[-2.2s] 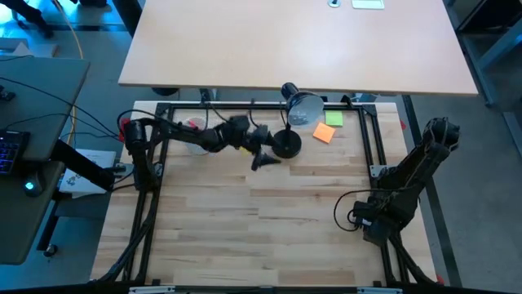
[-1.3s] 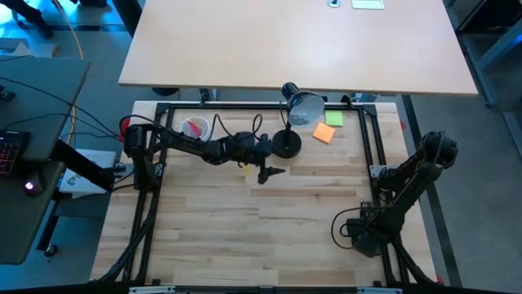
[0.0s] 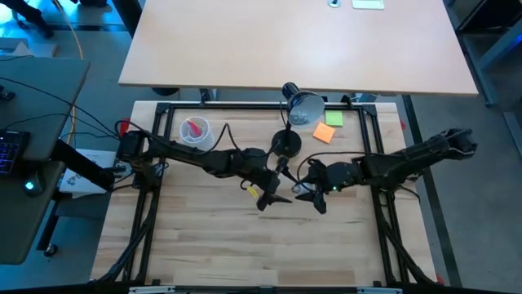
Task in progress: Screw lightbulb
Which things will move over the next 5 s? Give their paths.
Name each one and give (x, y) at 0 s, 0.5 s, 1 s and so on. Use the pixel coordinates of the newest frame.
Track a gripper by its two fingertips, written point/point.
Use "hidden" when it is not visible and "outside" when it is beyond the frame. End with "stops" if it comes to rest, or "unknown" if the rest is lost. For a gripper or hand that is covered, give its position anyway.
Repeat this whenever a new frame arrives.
white light bulb: (301, 189) (301, 189) (301, 189) (301, 189) (300, 190) (299, 191) (289, 176) (274, 162) (271, 162) (268, 161) (265, 162)
robot's left gripper: (300, 184)/(292, 201) (300, 182)/(294, 196) (302, 184)/(297, 196) (301, 190)/(299, 196) (300, 189)/(297, 195) (295, 185)/(293, 191) (286, 167)/(284, 173) (258, 149)/(256, 155) (256, 150)/(253, 156) stops
robot's right gripper: (295, 198)/(296, 186) (295, 197)/(295, 185) (295, 197)/(295, 185) (295, 197)/(295, 185) (296, 198)/(296, 187) (301, 195)/(304, 181) (312, 202)/(317, 187) (292, 199)/(297, 184) (277, 179)/(281, 165) (273, 175)/(275, 161) (271, 171)/(272, 156)

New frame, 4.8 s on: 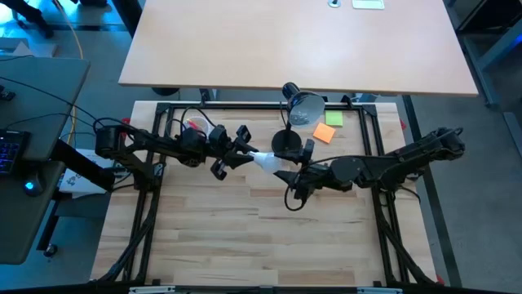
white light bulb: (266, 161) (264, 164) (266, 162) (267, 162) (279, 151) (295, 137) (311, 124) stops
robot's left gripper: (258, 153)/(255, 158) (257, 154)/(254, 159) (259, 153)/(256, 158) (259, 151)/(255, 157) (259, 152)/(255, 157) (265, 148)/(260, 158) (268, 126)/(268, 135) (273, 94)/(271, 100) (291, 93)/(283, 101) (299, 94)/(286, 104) (299, 101)/(285, 110)
robot's right gripper: (272, 170)/(274, 154) (267, 170)/(269, 158) (267, 175)/(268, 161) (268, 172)/(271, 157) (269, 171)/(271, 158) (282, 164)/(287, 151) (309, 134)/(316, 119) (309, 129)/(315, 115) (308, 131)/(314, 117) stops

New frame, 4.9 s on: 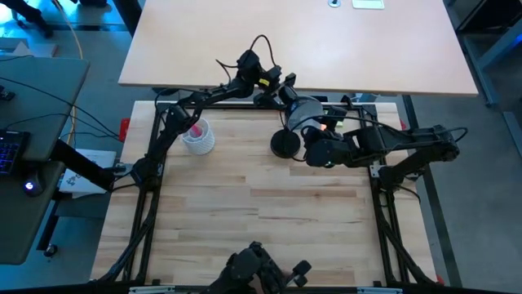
white light bulb: (311, 120) (312, 122) (314, 123) (309, 127) stops
black desk lamp: (296, 122) (295, 121) (295, 121) (294, 128) (294, 130) (293, 131) (293, 131) (295, 132) stops
robot's left gripper: (298, 101)/(284, 111) (299, 97)/(286, 108) (297, 99)/(286, 108) (301, 113)/(288, 121) (303, 115)/(290, 122) (304, 115)/(291, 123) stops
robot's right gripper: (307, 133)/(313, 119) (307, 133)/(313, 119) (310, 134)/(316, 120) (304, 130)/(313, 117) (302, 132)/(310, 118) (303, 131)/(308, 118) (302, 128)/(307, 114) (295, 122)/(306, 113) (300, 116)/(311, 115) stops

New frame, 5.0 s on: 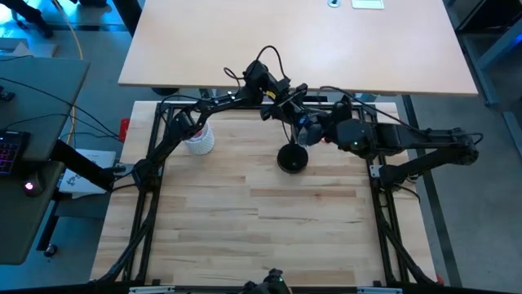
white light bulb: (307, 130) (307, 130) (307, 130) (307, 129) (306, 129) (305, 129) (305, 127) (304, 125) (308, 136) (311, 144) (312, 149)
robot's right gripper: (300, 118)/(311, 116) (301, 117)/(310, 118) (299, 120)/(309, 119) (295, 122)/(308, 117) (301, 133)/(314, 126) (305, 135)/(315, 128) (303, 131)/(313, 123) (304, 124)/(314, 116) (310, 146)/(320, 136) (310, 159)/(320, 148) (308, 159)/(319, 149)

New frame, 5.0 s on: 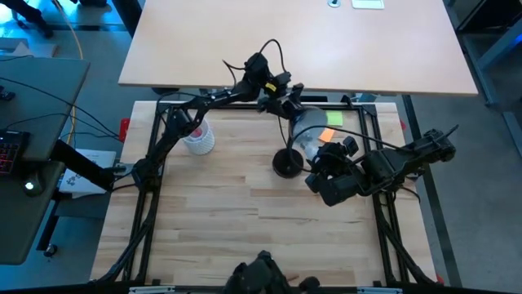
white light bulb: (312, 149) (312, 150) (312, 151) (312, 172) (311, 194) (298, 190) (289, 188) (288, 187) (290, 188) (288, 186) (283, 181)
robot's left gripper: (302, 112)/(288, 118) (298, 103)/(285, 109) (288, 82)/(276, 89) (280, 85)/(262, 97) (278, 146)/(269, 159) (275, 183)/(268, 199) (281, 181)/(276, 195) (282, 182)/(279, 191) (281, 185)/(280, 192) (281, 184)/(280, 191) (277, 173)/(275, 180)
robot's right gripper: (308, 159)/(319, 149) (308, 158)/(319, 148) (309, 159)/(319, 148) (316, 175)/(322, 161) (306, 200)/(309, 186) (291, 204)/(290, 189) (287, 193)/(285, 180) (287, 193)/(285, 180) (287, 194)/(286, 181) (286, 191)/(285, 173) (299, 192)/(302, 170)

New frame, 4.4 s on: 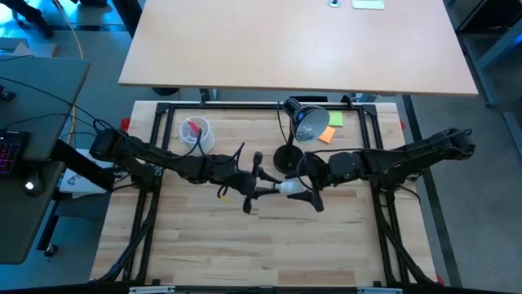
white light bulb: (290, 187) (284, 182) (279, 178) (273, 173) (273, 173) (274, 172) (286, 168) (310, 164) (317, 149) (320, 137) (311, 130)
robot's left gripper: (281, 185)/(280, 192) (279, 179)/(278, 185) (266, 168)/(263, 174) (266, 166)/(263, 172) (266, 165)/(263, 171) (267, 165)/(263, 172) (268, 147)/(265, 158) (269, 140)/(268, 152) (273, 110)/(270, 120) (295, 112)/(286, 120) (296, 113)/(287, 121)
robot's right gripper: (287, 195)/(285, 177) (296, 188)/(298, 167) (290, 194)/(295, 174) (280, 185)/(281, 175) (275, 178)/(276, 168) (275, 177)/(275, 168) (286, 171)/(289, 161) (316, 169)/(323, 154) (323, 146)/(329, 133) (318, 143)/(324, 130) (308, 130)/(313, 117)

